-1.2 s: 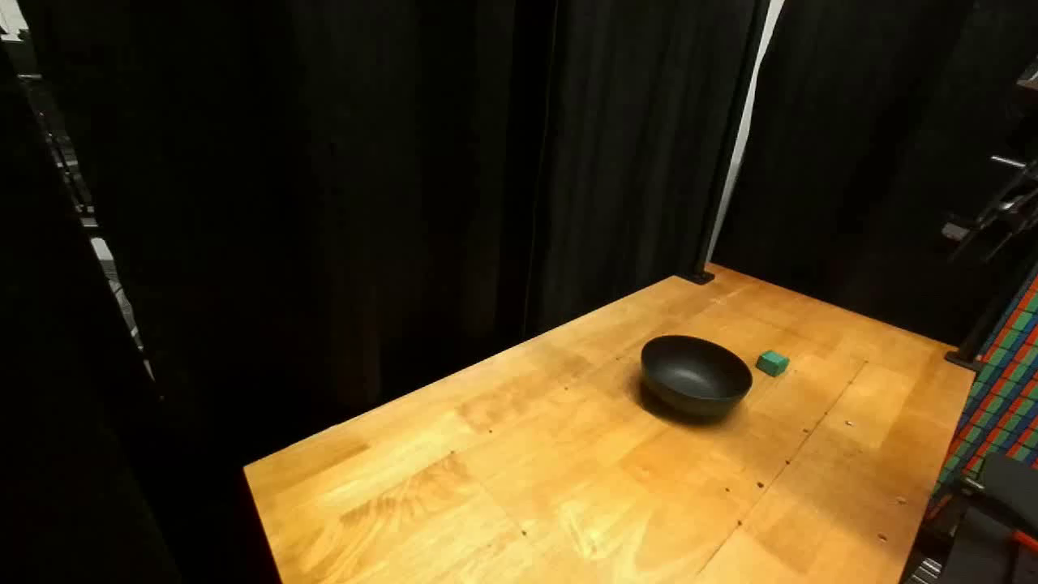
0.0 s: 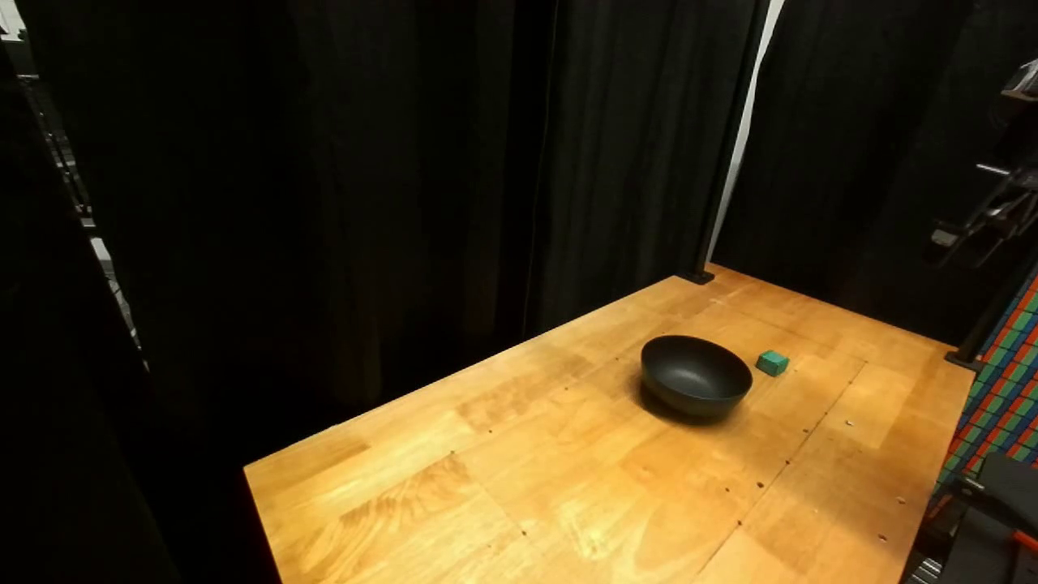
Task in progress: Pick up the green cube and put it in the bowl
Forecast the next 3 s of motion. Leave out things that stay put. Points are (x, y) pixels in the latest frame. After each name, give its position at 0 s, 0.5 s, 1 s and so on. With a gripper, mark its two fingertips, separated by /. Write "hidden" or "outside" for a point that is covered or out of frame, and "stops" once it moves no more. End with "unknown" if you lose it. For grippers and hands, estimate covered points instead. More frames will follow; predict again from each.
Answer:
green cube: (772, 363) (772, 363) (772, 363) (772, 363) (775, 363) (789, 354) (785, 333)
gripper: (965, 264)/(930, 265) (876, 296)/(834, 300) (822, 335)/(780, 340) (802, 350)/(760, 356) (788, 365)/(757, 368) (799, 349)/(777, 349) (785, 342)/(760, 336)

